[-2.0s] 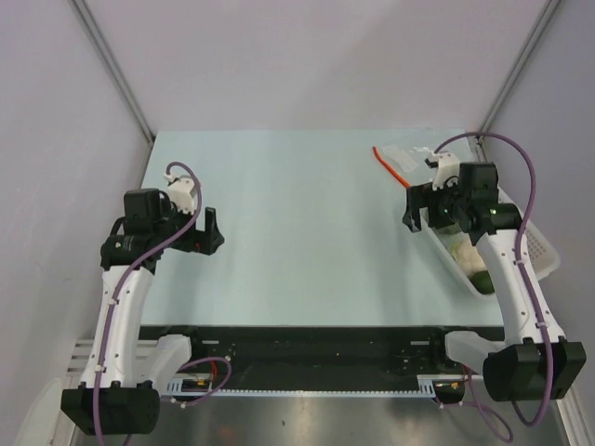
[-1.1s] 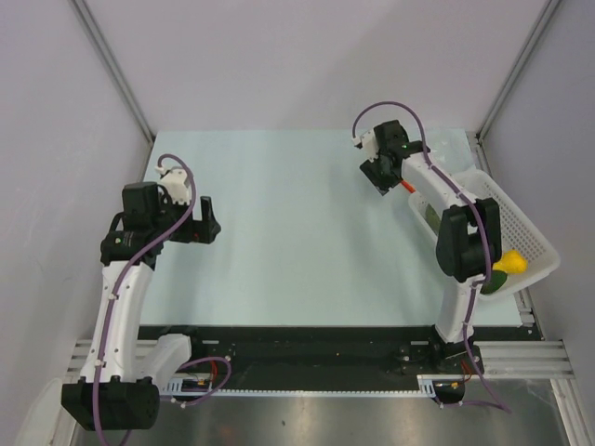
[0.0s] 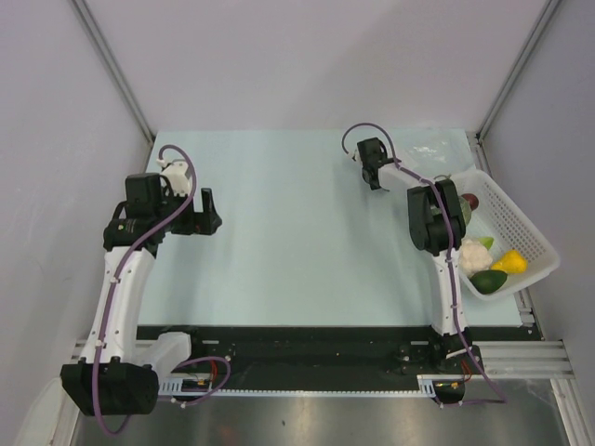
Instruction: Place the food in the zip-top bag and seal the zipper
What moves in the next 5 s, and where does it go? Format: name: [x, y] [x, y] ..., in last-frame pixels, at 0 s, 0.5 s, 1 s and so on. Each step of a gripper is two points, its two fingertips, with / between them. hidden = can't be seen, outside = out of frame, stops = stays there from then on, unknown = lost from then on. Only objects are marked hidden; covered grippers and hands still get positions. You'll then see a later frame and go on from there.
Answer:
clear zip-top bag with orange zipper: [424, 156] [424, 156] [423, 156] [422, 156] [382, 136] [321, 200] [301, 221] [298, 224] [297, 224] [294, 225] [296, 219]
robot's left gripper: [189, 219]/[220, 221] [189, 218]/[220, 220] [188, 213]/[220, 215] [188, 209]/[219, 211] [176, 186]/[210, 187] [184, 181]/[217, 185] [218, 189]/[246, 195] [260, 198]/[284, 202] [274, 202]/[296, 206] [277, 202]/[297, 205] [262, 207]/[262, 207]
robot's right gripper: [398, 182]/[403, 176] [402, 175]/[406, 169] [405, 172]/[409, 167] [404, 169]/[404, 169] [379, 118]/[379, 118] [316, 180]/[316, 180] [303, 202]/[303, 202] [297, 216]/[297, 216] [300, 213]/[300, 213] [298, 215]/[298, 215] [332, 208]/[332, 208]

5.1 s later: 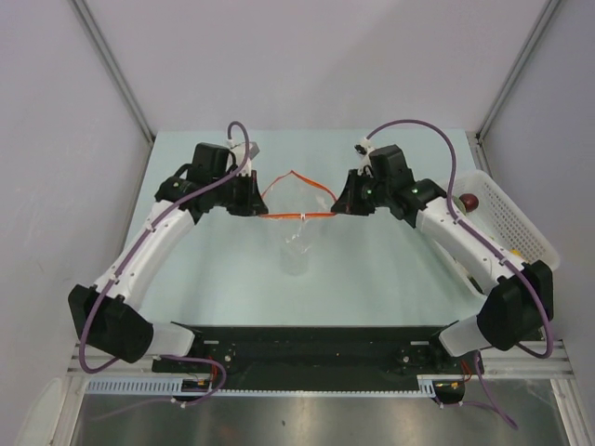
clear zip-top bag with orange zipper: [297, 218] [299, 225] [299, 230] [298, 234] [304, 229] [310, 225] stops
green netted melon with stem: [444, 214] [444, 214] [444, 214] [444, 214] [444, 214] [444, 214] [444, 214] [444, 214] [444, 213] [439, 205] [398, 153]
robot's left gripper: [266, 210]/[266, 210] [276, 225]/[276, 225] [270, 221]/[270, 221] [264, 216]/[272, 217] [276, 215]/[276, 215] [291, 218]/[291, 218] stops
robot's right gripper: [335, 209]/[335, 209] [328, 213]/[346, 212] [347, 217]/[347, 217] [343, 230]/[343, 230] [349, 216]/[365, 204] [380, 191]/[404, 174] [409, 201]/[423, 183] [414, 201]/[420, 187] [418, 197]/[419, 193] [440, 180]/[440, 180] [427, 119]/[427, 118]

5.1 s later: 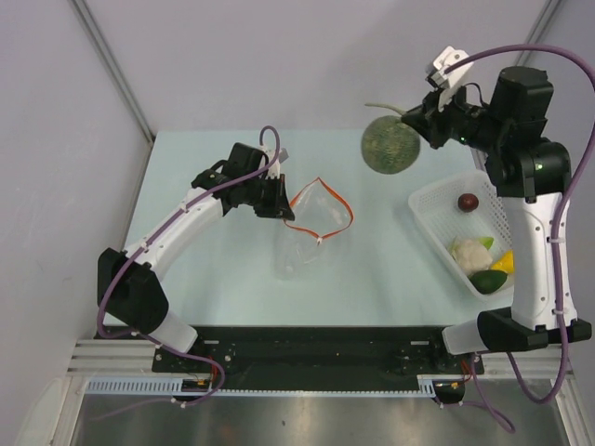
clear zip-top bag with orange zipper: [311, 225] [307, 231] [302, 237] [308, 232] [301, 241] [295, 238] [296, 229] [301, 218] [300, 226] stops
green netted melon with stem: [390, 144] [320, 197] [321, 225] [315, 221] [290, 252] [277, 253] [287, 247] [301, 239] [297, 247] stops
robot's left gripper: [294, 218]/[294, 218] [297, 219]/[297, 219] [300, 221]/[300, 221] [297, 218]/[297, 218] [294, 221]/[294, 221] [291, 221]/[291, 221] [275, 204]/[275, 204] [272, 214]/[272, 214] [278, 213]/[278, 213] [280, 213]/[280, 213] [280, 218]/[280, 218]
robot's right gripper: [405, 115]/[405, 115] [328, 165]/[329, 165] [320, 201]/[320, 201] [301, 204]/[301, 204] [300, 236]/[314, 218] [331, 226]/[348, 219] [330, 224]/[330, 224] [338, 218]/[338, 217] [423, 197]/[449, 192] [459, 248]/[489, 241] [461, 262]/[488, 253]

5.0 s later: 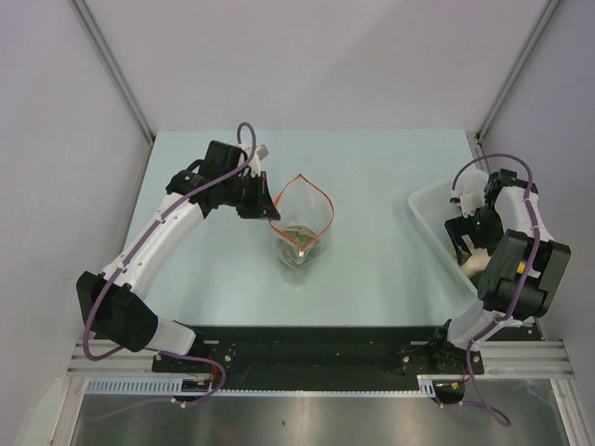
clear zip-top bag with orange zipper: [301, 227] [301, 227] [302, 227] [302, 227] [301, 228] [299, 231] [298, 231] [298, 231] [300, 232] [315, 244] [316, 249]
green netted melon with stem: [298, 246] [298, 246] [298, 246] [298, 246] [299, 245] [299, 242] [293, 238] [287, 235] [290, 237] [314, 251] [315, 255]
white cauliflower with green leaves: [475, 257] [477, 250] [462, 186] [362, 156] [291, 201] [300, 213] [303, 216] [307, 218] [310, 224] [318, 241] [317, 255]
dark green avocado: [487, 282] [482, 280] [477, 268] [479, 263] [473, 260] hidden hidden [473, 260] [473, 260] [473, 260] hidden
robot's left gripper: [280, 217]/[280, 217] [280, 218]/[280, 218] [280, 219]/[280, 219] [282, 219]/[282, 219] [279, 219]/[279, 219] [280, 219]/[280, 219] [277, 217]/[277, 217] [276, 217]/[276, 217] [276, 219]/[276, 219] [288, 235]/[288, 235] [301, 249]/[301, 249]
robot's right gripper: [460, 263]/[487, 254] [476, 252]/[477, 252] [478, 200]/[483, 199] [360, 161]/[365, 155] [296, 215]/[301, 208] [309, 225]/[315, 216] [309, 232]/[320, 206] [321, 207]/[340, 182] [333, 222]/[333, 222] [322, 219]/[322, 219] [325, 229]/[325, 229]

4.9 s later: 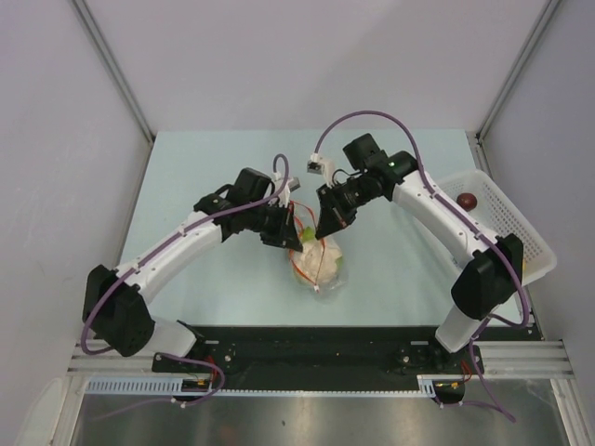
clear zip-top bag with orange zipper: [316, 252] [317, 235] [318, 241] [313, 243] [311, 245] [310, 242] [310, 242] stops
green netted melon with stem: [317, 258] [307, 238] [317, 238] [305, 239] [306, 239] [308, 237] stops
white cauliflower with green leaves: [317, 256] [315, 249] [323, 255] [311, 261] [308, 264] [307, 262] [305, 260] [305, 260] [305, 260] [304, 259] [300, 257]
dark green avocado: hidden [473, 260] [473, 260] [473, 260] [473, 260] [473, 260] [474, 260] [478, 257] [475, 243] [403, 192] [315, 205]
robot's left gripper: [301, 248]/[301, 248] [293, 231]/[293, 231] [289, 247]/[289, 247] [289, 245]/[289, 245] [290, 243]/[290, 243] [291, 234]/[291, 234] [290, 232]/[290, 232] [290, 232]/[290, 232] [290, 232]/[290, 232] [289, 231]/[289, 231] [288, 226]/[288, 226]
robot's right gripper: [318, 236]/[318, 236] [351, 222]/[351, 222] [345, 232]/[345, 232] [343, 235]/[343, 235] [388, 201]/[408, 190] [461, 220]/[488, 213] [465, 253]/[492, 242] [464, 262]/[483, 246] [469, 251]/[480, 240] [391, 168]/[403, 155] [299, 211]/[302, 193]

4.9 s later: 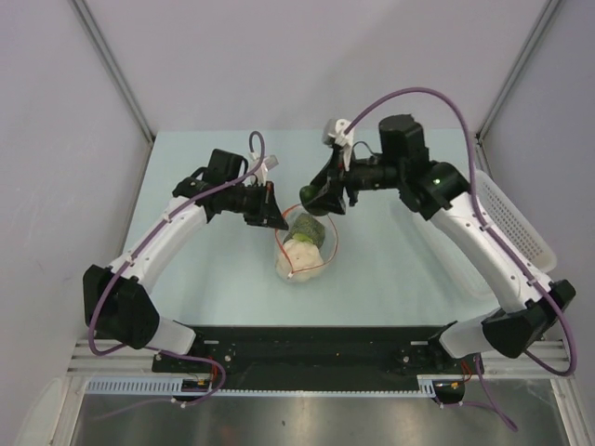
clear zip-top bag with orange zipper: [306, 242] [304, 242] [305, 242] [311, 242] [320, 244] stops
green netted melon with stem: [306, 234] [303, 233] [303, 233] [307, 235] [308, 244] stops
white cauliflower with green leaves: [300, 257] [299, 257] [298, 256] [304, 259] [315, 265] [321, 269] [321, 268] [320, 266] stops
dark green avocado: [314, 199] [317, 227] [319, 231] [323, 231] [327, 234] [330, 235] [329, 234] stops
yellow pear: hidden hidden [510, 265] hidden hidden [509, 267] hidden hidden hidden [481, 249] [426, 195]
robot's left gripper: [288, 227]/[288, 227] [286, 224]/[286, 224] [286, 224]/[286, 224] [292, 232]/[292, 232] [306, 239]/[306, 239] [312, 237]/[312, 237] [311, 234]/[311, 234] stops
robot's right gripper: [307, 203]/[311, 185] [298, 220]/[307, 189] [333, 238]/[349, 217] [348, 231]/[348, 231] [353, 221]/[353, 221] [411, 201]/[436, 189] [481, 247]/[512, 237] [496, 257]/[527, 247] [490, 266]/[513, 259] [482, 250]/[486, 248] [435, 181]/[441, 178]

